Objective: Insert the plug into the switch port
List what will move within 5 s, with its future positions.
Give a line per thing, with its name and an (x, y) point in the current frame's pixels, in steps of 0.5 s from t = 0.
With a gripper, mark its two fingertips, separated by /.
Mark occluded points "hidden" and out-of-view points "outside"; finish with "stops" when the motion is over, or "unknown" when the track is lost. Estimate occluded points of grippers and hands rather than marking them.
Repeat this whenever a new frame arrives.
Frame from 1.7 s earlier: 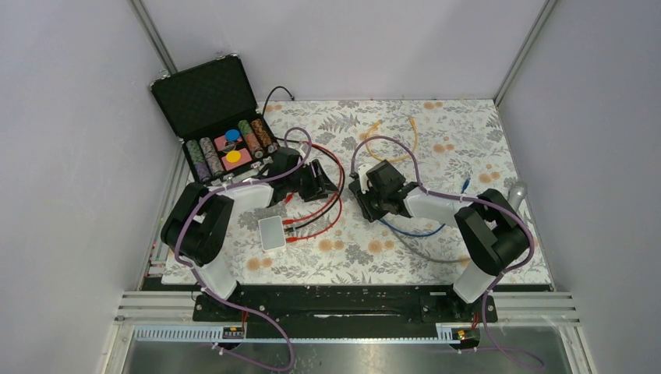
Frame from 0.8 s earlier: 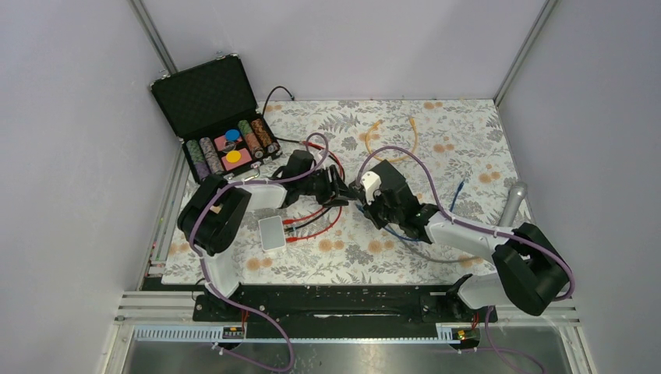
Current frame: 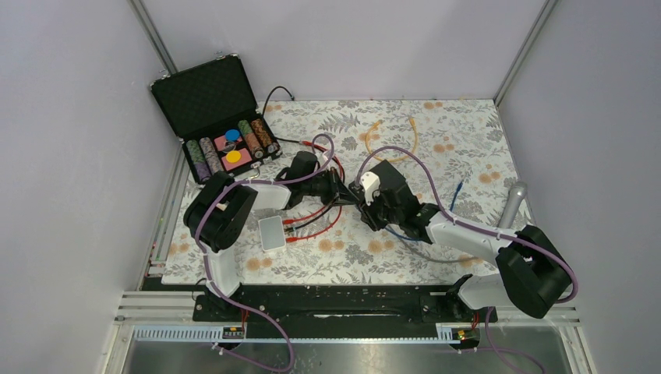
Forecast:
black network switch: (380, 183) (380, 183) (380, 183) (380, 183) (374, 185) (370, 187) (368, 186) (365, 184) (360, 182) stops
blue ethernet cable: (415, 231) (417, 237) (417, 239) (417, 238) (433, 231) (443, 229) (441, 228) (439, 225) (431, 222) (418, 225) (425, 226)
grey ethernet cable: (426, 253) (426, 253) (426, 253) (426, 253) (426, 253) (425, 253) (424, 252) (426, 248) (427, 241) (424, 237) (423, 237)
robot's left gripper: (358, 201)/(358, 201) (360, 205)/(360, 205) (360, 205)/(360, 205) (360, 205)/(360, 205) (352, 188)/(361, 183) (347, 180)/(357, 174) (351, 179)/(361, 173) (350, 182)/(358, 177) (341, 187)/(350, 181) (320, 184)/(330, 178) (335, 162)/(344, 157)
robot's right gripper: (362, 218)/(367, 213) (358, 215)/(362, 210) (358, 215)/(362, 211) (364, 216)/(364, 216) (382, 203)/(382, 203) (394, 212)/(394, 212) (389, 205)/(389, 205) (388, 203)/(388, 203) (381, 197)/(381, 197) (361, 200)/(361, 200) (387, 185)/(387, 185)

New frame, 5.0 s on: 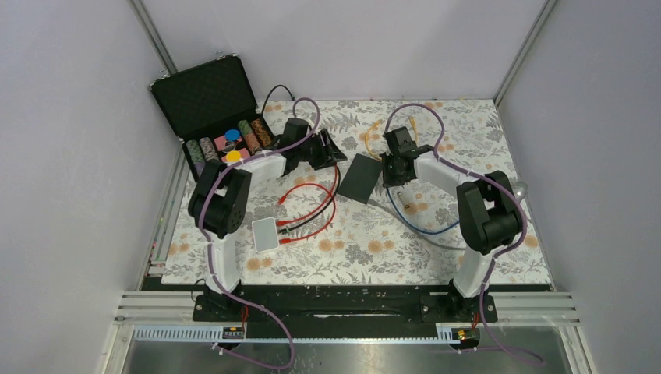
black network switch: (359, 179) (357, 178) (347, 179) (345, 180) (345, 180) (345, 180) (346, 181) stops
blue ethernet cable: (426, 226) (420, 229) (414, 235) stops
grey ethernet cable: (423, 237) (423, 237) (413, 243) (409, 244) (409, 244) (409, 244) (409, 245) stops
small white network switch: (265, 235) (265, 235) (253, 230) stops
red and black cables: (313, 199) (313, 199) (299, 196) stops
robot's left gripper: (336, 162)/(345, 157) (338, 167)/(348, 163) (336, 171)/(346, 168) (336, 173)/(346, 170) (337, 173)/(346, 170) (337, 173)/(347, 170) (339, 173)/(348, 170) (341, 175)/(350, 172) (340, 176)/(347, 174) stops
robot's right gripper: (387, 185)/(387, 185) (376, 194)/(376, 194) (360, 204)/(360, 204) (365, 200)/(365, 200) (364, 200)/(364, 200) (364, 199)/(364, 199) (365, 200)/(365, 200) stops

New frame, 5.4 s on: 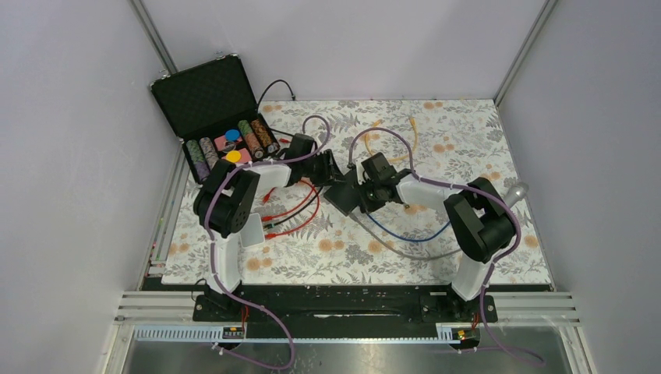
yellow ethernet cable: (391, 146) (391, 146) (391, 146) (391, 146) (391, 146) (391, 146) (391, 146) (392, 148) (395, 153) (403, 167) (401, 174)
robot's left gripper: (338, 183)/(346, 181) (334, 183)/(343, 180) (334, 188)/(343, 185) (336, 185)/(341, 183) (335, 187)/(340, 185) (318, 164)/(330, 159) (300, 164)/(314, 161) (301, 198)/(315, 196) (301, 200)/(315, 199) (300, 199)/(316, 198) (314, 182)/(327, 177)
robot's right gripper: (363, 209)/(363, 209) (362, 213)/(369, 210) (366, 214)/(371, 211) (364, 209)/(364, 209) (363, 209)/(363, 209) (357, 206)/(365, 202) (383, 142)/(393, 141) (384, 152)/(393, 146) (385, 164)/(390, 158) (391, 173)/(391, 173) (391, 179)/(391, 179)

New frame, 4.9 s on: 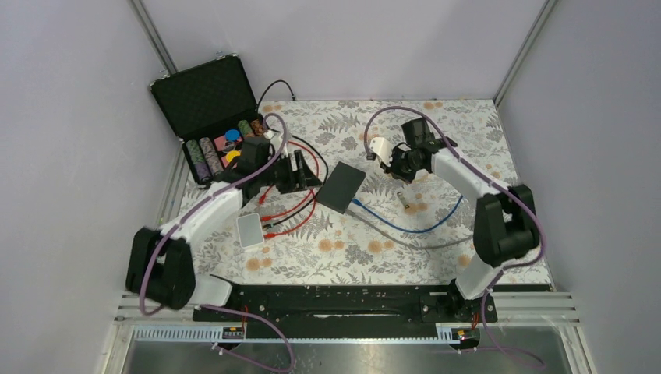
yellow ethernet cable: (406, 173) (380, 180) (363, 183) (366, 183) (369, 179) (369, 180) (365, 173) (360, 163) (357, 157) (359, 164) (358, 172)
robot's left gripper: (308, 187)/(322, 183) (337, 170)/(349, 163) (353, 168)/(354, 168) (354, 168)/(355, 168) (357, 164)/(358, 165) (358, 168)/(359, 168) (352, 161)/(353, 162) (338, 146)/(338, 146) (338, 144)/(338, 144) (343, 152)/(344, 152) (344, 159)/(344, 159)
robot's right gripper: (394, 177)/(394, 177) (375, 198)/(375, 198) (371, 192)/(371, 192) (366, 160)/(373, 152) (364, 147)/(370, 150) (361, 147)/(364, 149) (368, 141)/(375, 144) (372, 150)/(378, 148) (372, 125)/(374, 123) (362, 122)/(367, 124) (346, 132)/(353, 136)

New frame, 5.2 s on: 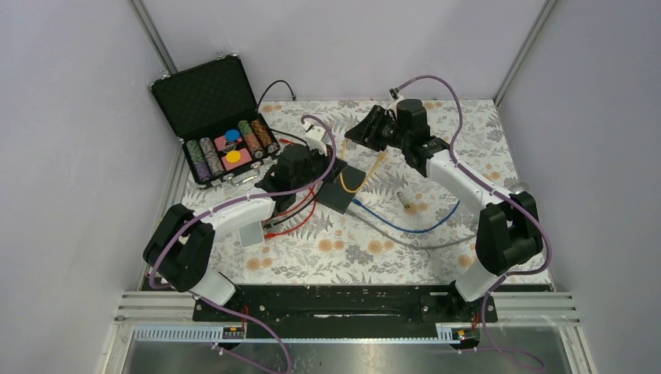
yellow ethernet cable: (358, 175) (359, 175) (361, 170) (360, 174) (359, 177) (358, 178) (351, 179) (337, 182) (334, 183) (333, 186) (334, 190)
robot's left gripper: (345, 162)/(346, 162) (337, 162)/(351, 167) (324, 144)/(333, 143) (339, 141)/(342, 137) (343, 141)/(344, 138) (348, 143)/(348, 143) (338, 144)/(339, 144) (329, 155)/(330, 154) (324, 159)/(324, 159) (329, 163)/(329, 163) (334, 169)/(334, 168)
robot's right gripper: (346, 135)/(352, 138) (343, 145)/(343, 145) (356, 150)/(356, 150) (355, 157)/(355, 157) (353, 159)/(353, 159) (351, 162)/(351, 162) (352, 154)/(351, 154) (363, 138)/(354, 132) (357, 72)/(371, 58) (371, 158)/(387, 150) (346, 179)/(351, 170)

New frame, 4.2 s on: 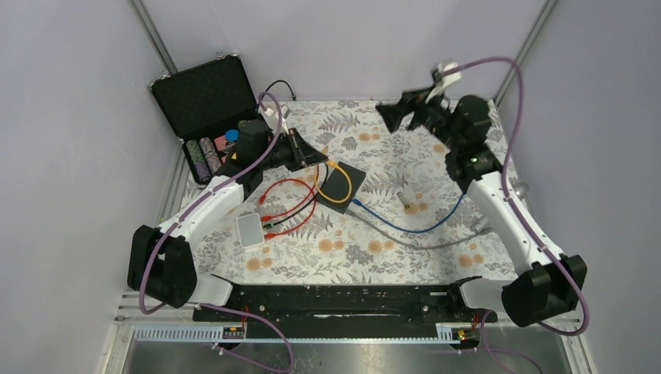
yellow ethernet cable: (333, 184) (334, 188) (335, 192) (336, 195) (336, 196) (337, 196) hidden (426, 158) (398, 166) (386, 167) (379, 177)
robot's left gripper: (326, 157)/(326, 157) (331, 168)/(332, 167) (336, 169)/(336, 169) (337, 172)/(338, 171) (338, 174)/(339, 174) (330, 169)/(339, 163) (317, 170)/(329, 165) (323, 181)/(333, 174) (325, 179)/(335, 172) (325, 184)/(334, 177) (320, 186)/(328, 179)
robot's right gripper: (377, 105)/(401, 93) (351, 179)/(359, 168) (339, 184)/(343, 175) (339, 179)/(341, 174) (342, 182)/(345, 176) (368, 160)/(368, 160) (426, 116)/(426, 116) (384, 187)/(384, 187) (375, 194)/(375, 194) (370, 189)/(370, 189) (366, 190)/(366, 190)

